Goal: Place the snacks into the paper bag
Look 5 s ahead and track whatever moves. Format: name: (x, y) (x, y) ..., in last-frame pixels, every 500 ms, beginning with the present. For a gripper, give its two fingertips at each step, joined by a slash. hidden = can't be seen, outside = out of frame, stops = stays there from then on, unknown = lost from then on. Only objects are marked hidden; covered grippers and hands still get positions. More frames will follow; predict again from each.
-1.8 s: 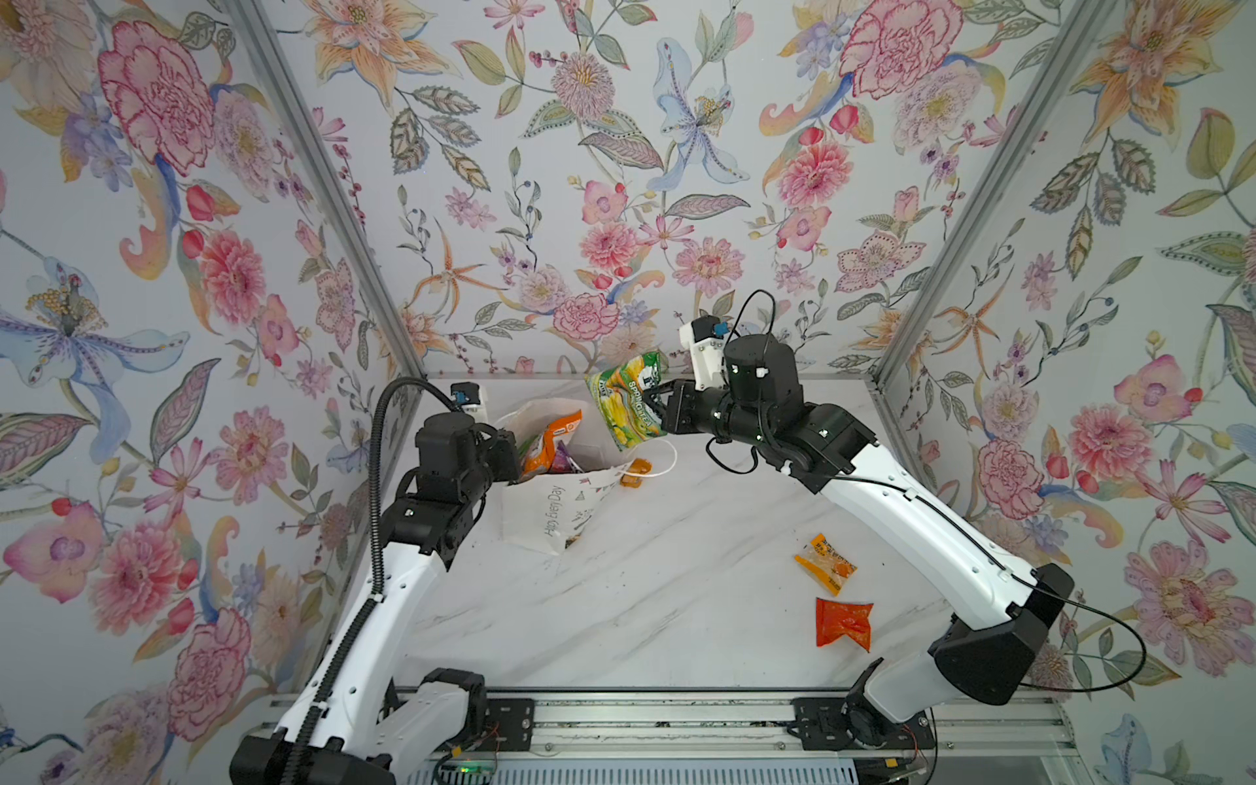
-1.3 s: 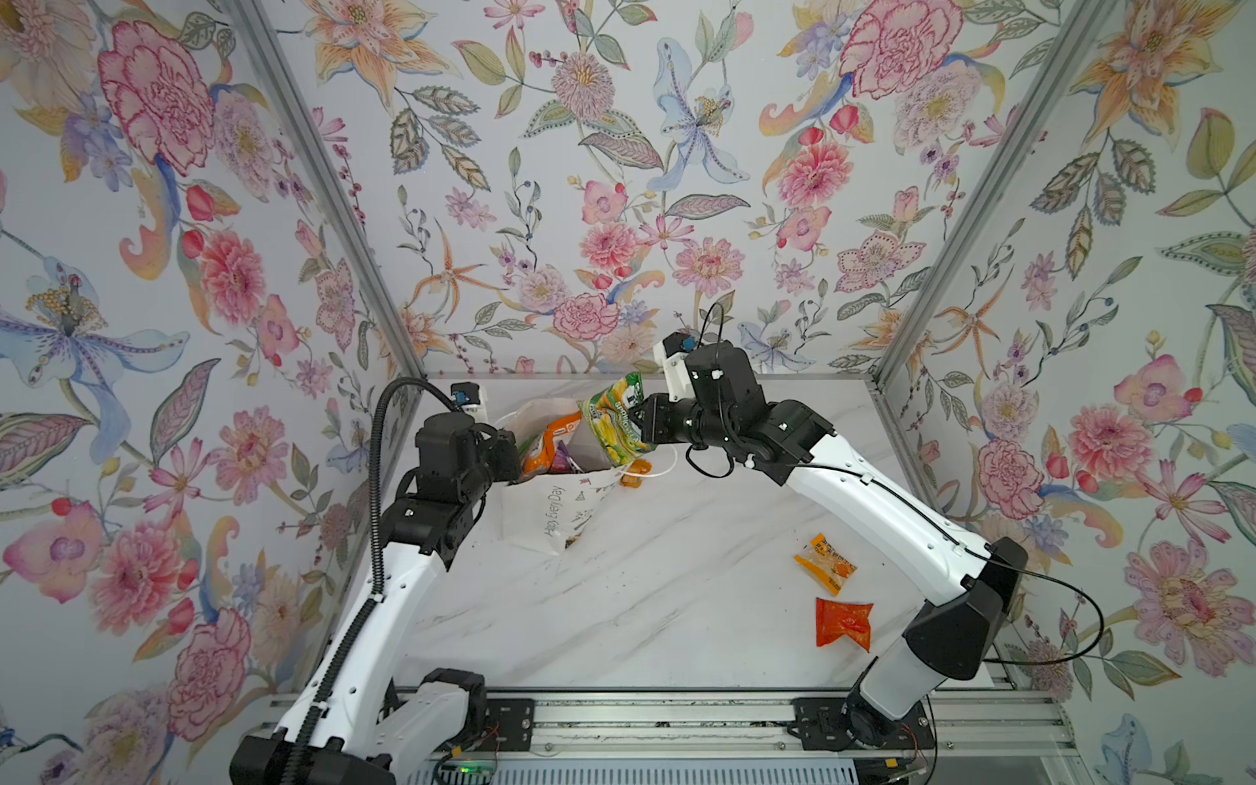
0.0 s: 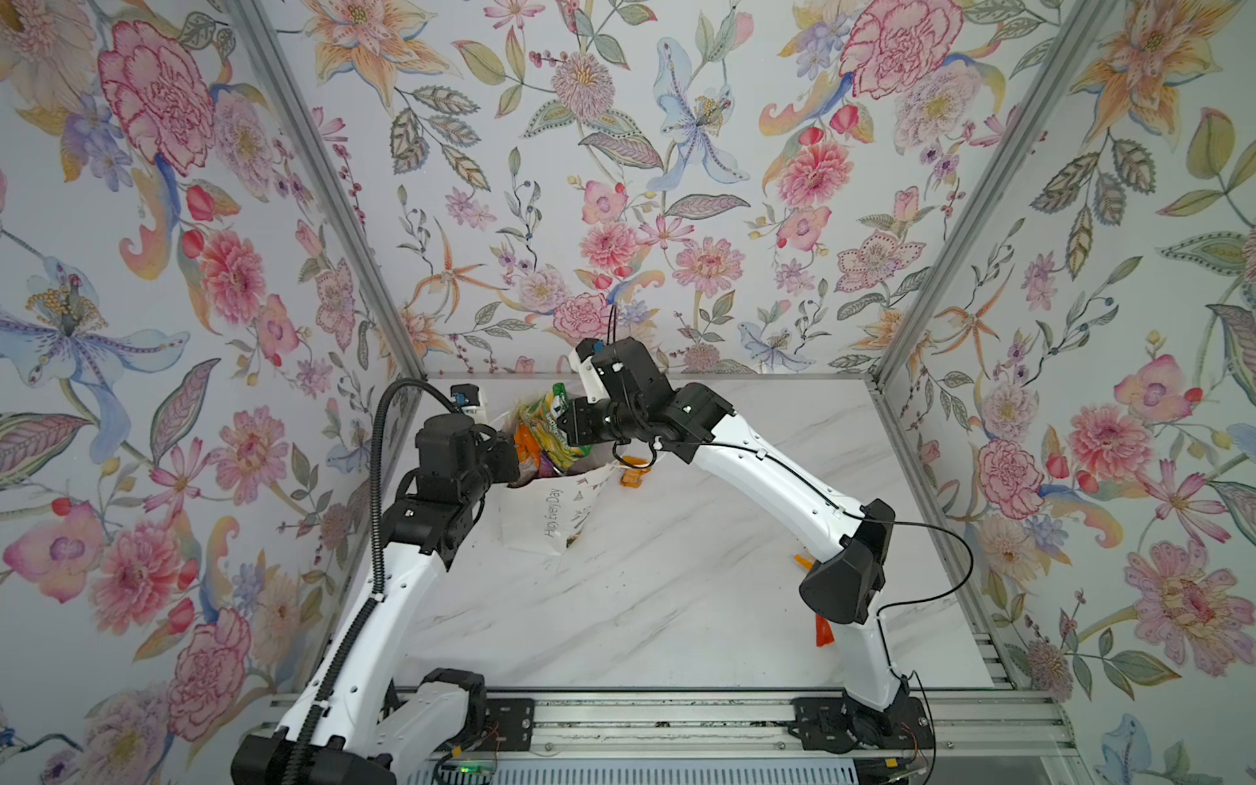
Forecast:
robot's right gripper: (559, 423)/(561, 423) (576, 422)/(579, 421) (565, 430)/(567, 430) (549, 438)/(551, 437) (539, 447)/(541, 446) (536, 456)/(540, 455) (533, 446)/(546, 443) (551, 414)/(578, 404) (609, 427)/(646, 410) (697, 445)/(739, 438) (719, 469)/(751, 481)

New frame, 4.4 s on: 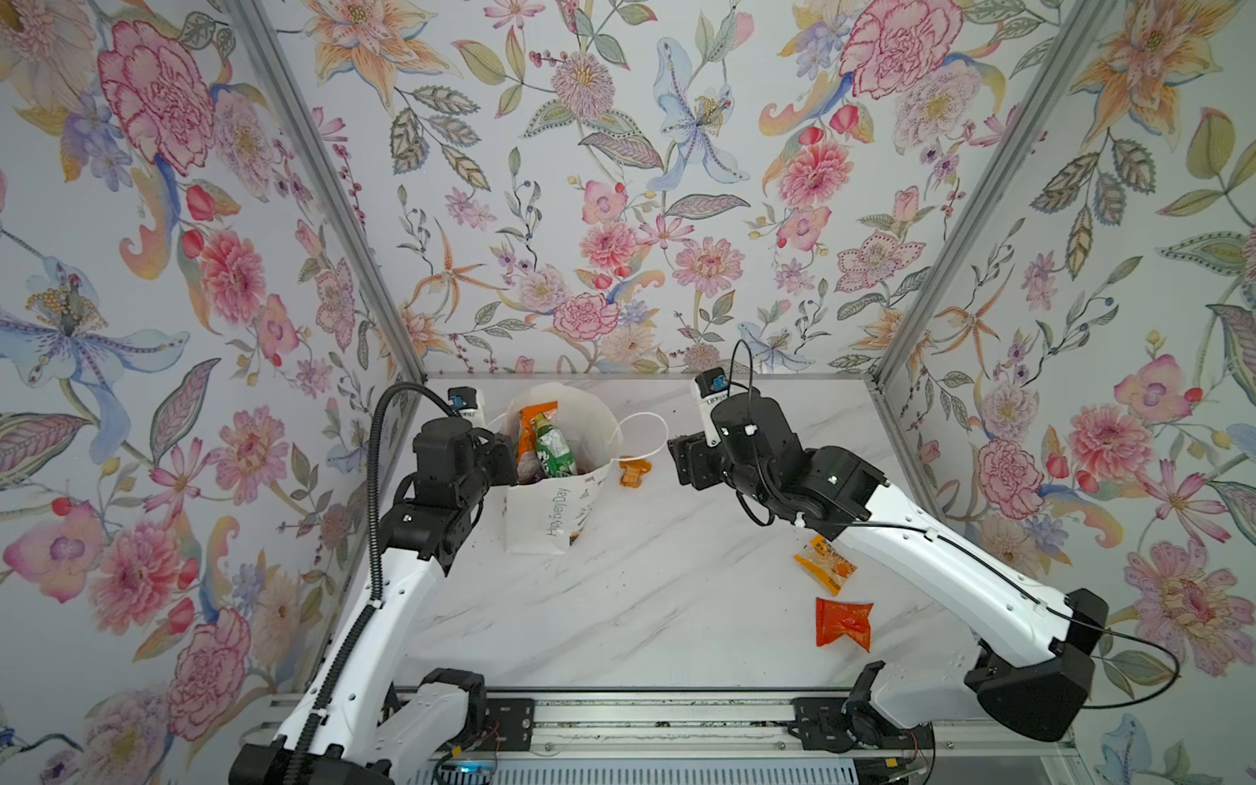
small orange snack: (634, 473) (634, 473) (634, 473) (634, 473) (630, 474) (633, 478) (648, 487) (664, 502) (687, 502) (703, 474) (704, 422)
robot's right gripper: (670, 444)/(712, 430) (731, 464)/(765, 474) (682, 479)/(711, 492) (631, 460)/(658, 468) (614, 468)/(643, 471) (617, 472)/(643, 472) (640, 485)/(656, 484) (658, 498)/(665, 498) (681, 500)/(688, 501) (698, 478)/(706, 479) (705, 411)/(713, 411)

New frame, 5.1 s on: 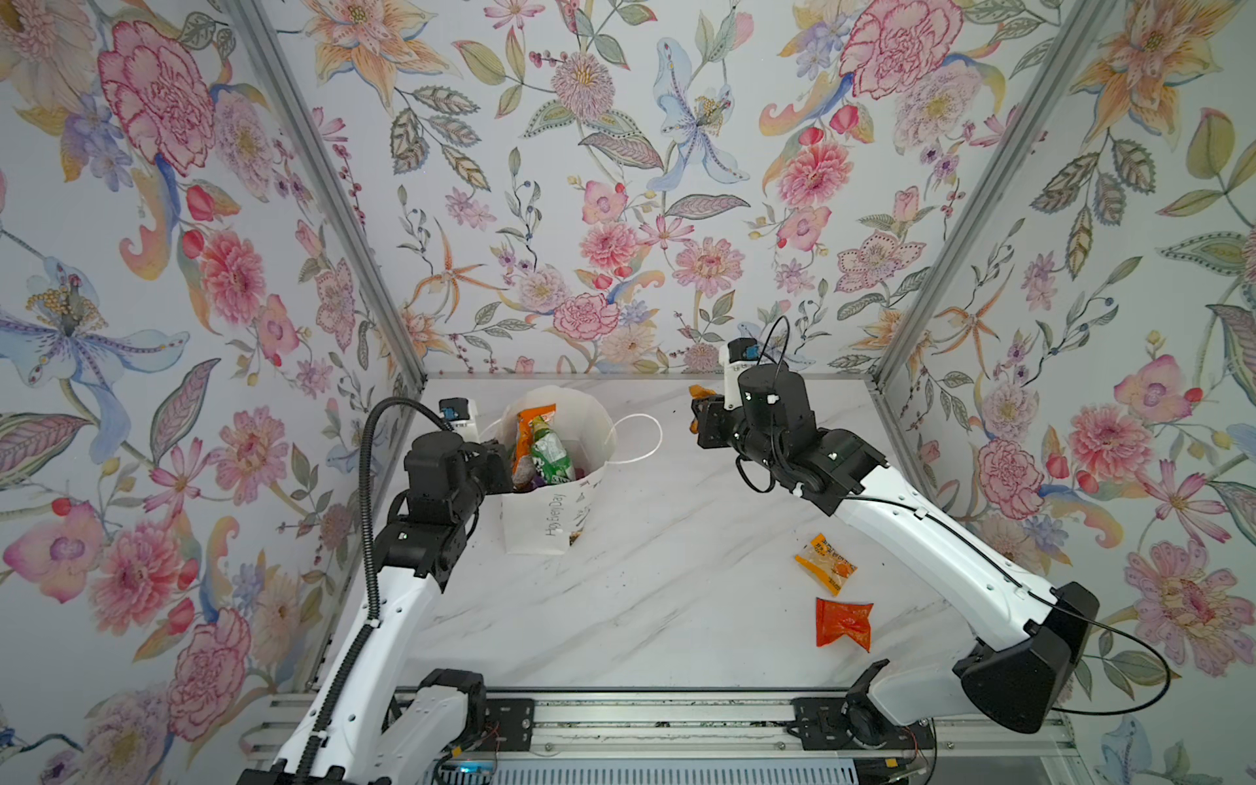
small orange snack: (703, 406) (659, 396) (604, 409) (576, 421) hidden hidden hidden hidden (577, 459) stops
robot's right gripper: (695, 403)/(704, 403) (651, 393)/(660, 391) (590, 405)/(599, 401) (567, 411)/(576, 407) (559, 423)/(566, 417) (556, 430)/(563, 424) (557, 431)/(564, 425) (548, 433)/(568, 418) (581, 419)/(606, 403) (661, 444)/(691, 430) (777, 485)/(806, 492)

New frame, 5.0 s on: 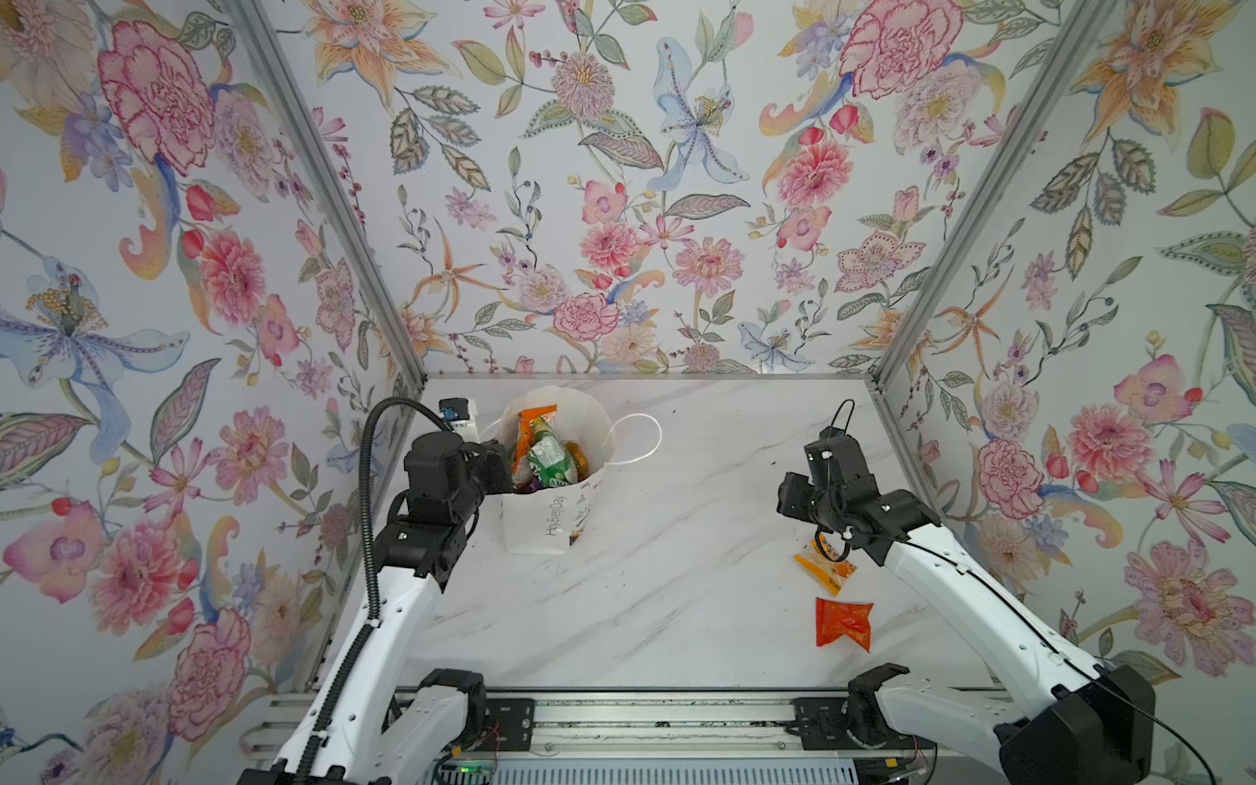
yellow-orange snack packet: (824, 563) (824, 563) (824, 563) (788, 552) (729, 536) (695, 530) (695, 530) (695, 530) (697, 531) (699, 533) (706, 496)
robot's right gripper: (780, 490)/(810, 498) (810, 542)/(843, 564) (805, 544)/(848, 575) (763, 541)/(805, 561) (693, 534)/(734, 541) (687, 519)/(725, 504) (683, 531)/(710, 508) (693, 533)/(709, 521) (698, 538)/(701, 535) (699, 539)/(702, 538) (706, 498)/(709, 497)

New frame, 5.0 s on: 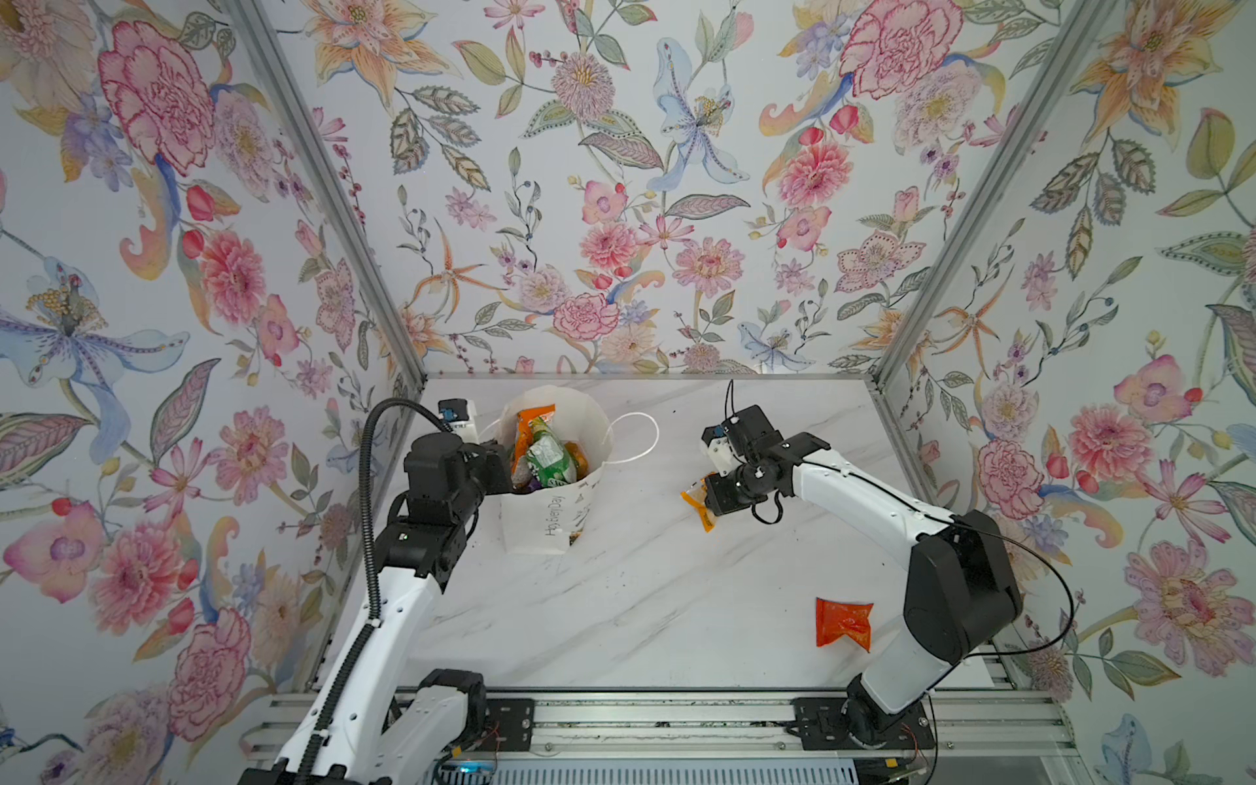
yellow-orange snack packet: (706, 502) (693, 412) (637, 390) (566, 414) (555, 424) (553, 436) hidden hidden hidden hidden (569, 471)
robot's right gripper: (707, 504)/(709, 503) (700, 407)/(702, 407) (641, 393)/(644, 392) (576, 416)/(579, 414) (565, 426)/(567, 425) (563, 437)/(569, 432) (553, 446)/(570, 429) (551, 455)/(581, 424) (594, 452)/(633, 418) (729, 463)/(776, 454) (782, 510)/(831, 525)

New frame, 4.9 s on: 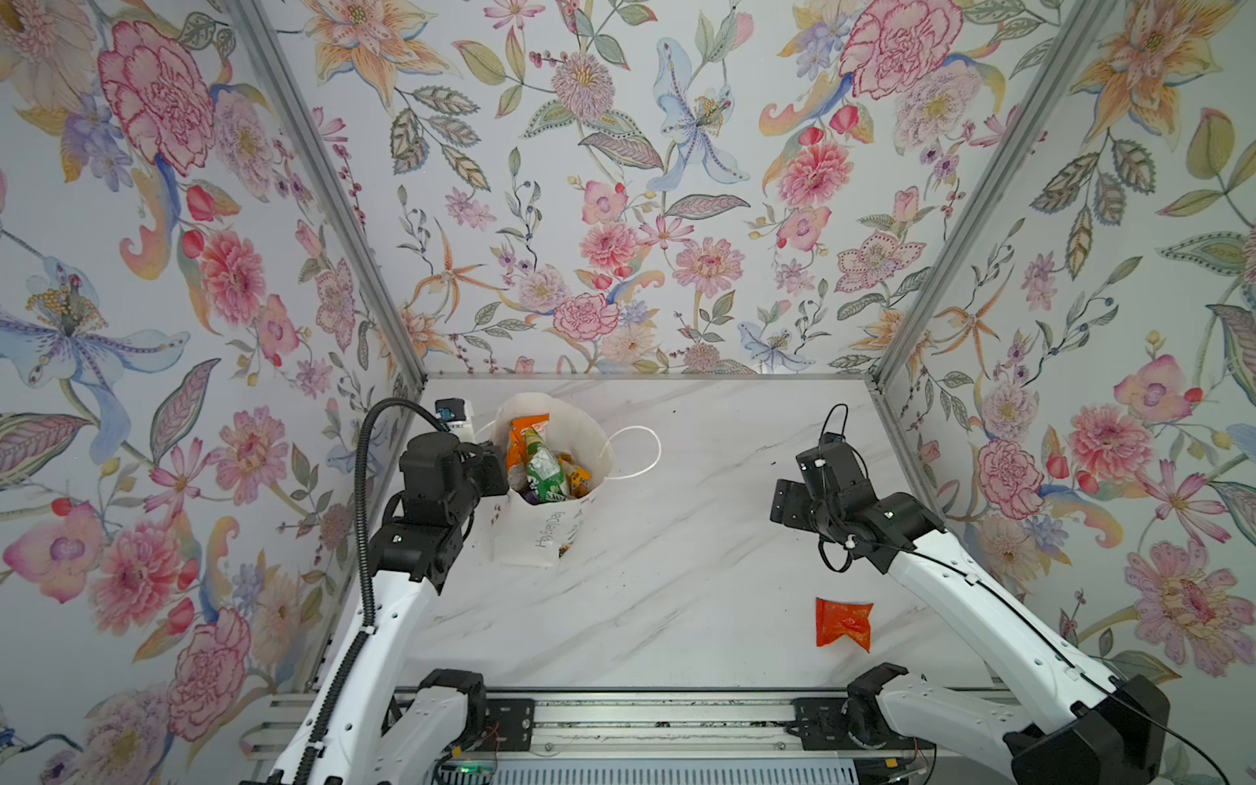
red snack packet: (842, 624) (842, 624) (836, 623) (812, 599) (776, 559) (764, 546) (760, 542) (758, 539) (757, 536) (760, 528) (757, 500)
robot's right gripper: (777, 498)/(824, 507) (805, 571)/(857, 602) (811, 600)/(860, 637) (787, 590)/(833, 625) (738, 546)/(783, 572) (725, 532)/(769, 554) (750, 543)/(790, 566) (760, 550)/(787, 566) (761, 551)/(767, 554) (761, 535)/(762, 536) (763, 498)/(764, 499)

